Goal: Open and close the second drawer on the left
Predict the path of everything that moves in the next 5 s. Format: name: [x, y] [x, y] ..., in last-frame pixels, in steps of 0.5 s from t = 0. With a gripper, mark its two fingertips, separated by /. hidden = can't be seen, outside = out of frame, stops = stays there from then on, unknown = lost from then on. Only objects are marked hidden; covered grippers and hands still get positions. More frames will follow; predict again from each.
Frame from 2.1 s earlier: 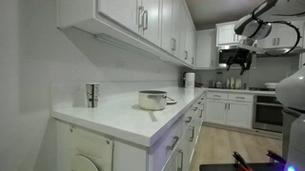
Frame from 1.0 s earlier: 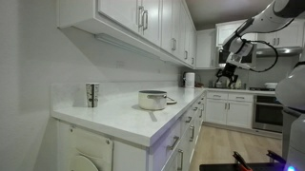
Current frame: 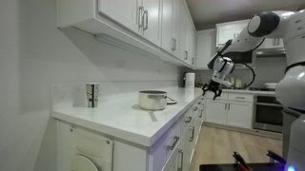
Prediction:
gripper: [213, 100]/[203, 96] [207, 105]/[198, 100] [205, 109]/[196, 104] [202, 112]/[194, 106] [203, 116]/[195, 109] [203, 120]/[195, 113] [201, 123]/[192, 116] [199, 124]/[191, 118] [197, 124]/[189, 119] stops

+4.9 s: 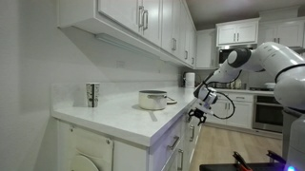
white-fronted wooden drawer: [187, 120] [187, 120] [187, 120] [187, 120] [188, 120] [191, 122] [197, 124] [200, 125] [203, 126] [206, 127] [208, 127]
gripper: [198, 125]/[189, 120] [195, 124]/[189, 121] [192, 122]/[189, 121] [191, 122]/[189, 121] [193, 122]/[191, 121] [202, 124]/[200, 123] [214, 126]/[213, 125] [219, 127]/[217, 126] [225, 128]/[224, 127] [230, 129]/[228, 128] [232, 130]/[230, 129]

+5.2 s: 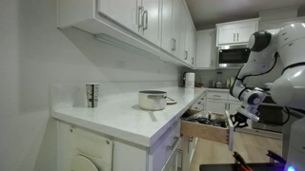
white-fronted wooden drawer: [208, 127] [210, 128] [212, 128] [213, 128] [214, 129] stops
gripper: [233, 130]/[232, 129] [236, 130]/[235, 129] [239, 131]/[237, 130] [241, 131]/[239, 130] [242, 131]/[240, 130] [243, 131]/[241, 130] [256, 126]/[247, 121] [262, 123]/[248, 116] [264, 117]/[250, 112] [253, 101]/[240, 97] [254, 102]/[241, 98]

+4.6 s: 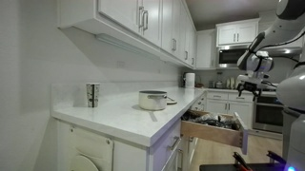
gripper: [253, 100]/[240, 96] [254, 102]/[241, 98] [254, 102]/[241, 98] [254, 102]/[241, 98] [254, 102]/[241, 98] [259, 103]/[245, 99] [269, 106]/[254, 101] [270, 109]/[256, 102] [271, 115]/[258, 108] [268, 119]/[263, 116] [260, 120]/[260, 119]

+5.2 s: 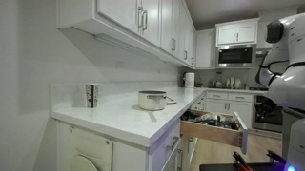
white-fronted wooden drawer: [215, 129] [215, 129] [215, 129] [215, 129] [212, 128] [209, 128] [205, 127] [202, 126] [198, 125] [194, 123] [191, 122]
gripper: [258, 120]/[258, 120] [254, 122]/[254, 121] [248, 124]/[248, 124] [241, 123]/[241, 123] [238, 124]/[238, 124] [233, 123]/[233, 123] [227, 122]/[227, 122] [220, 122]/[220, 122] [214, 123]/[214, 123] [207, 122]/[207, 122] [200, 122]/[200, 122]

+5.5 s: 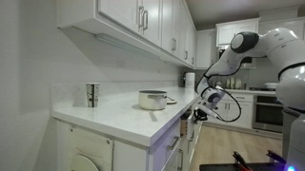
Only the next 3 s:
gripper: [195, 122]/[195, 122] [192, 121]/[192, 120] [189, 117]/[189, 116] [188, 115]/[188, 115] [189, 117]/[187, 114] [202, 114]/[195, 109] [230, 112]/[220, 109]

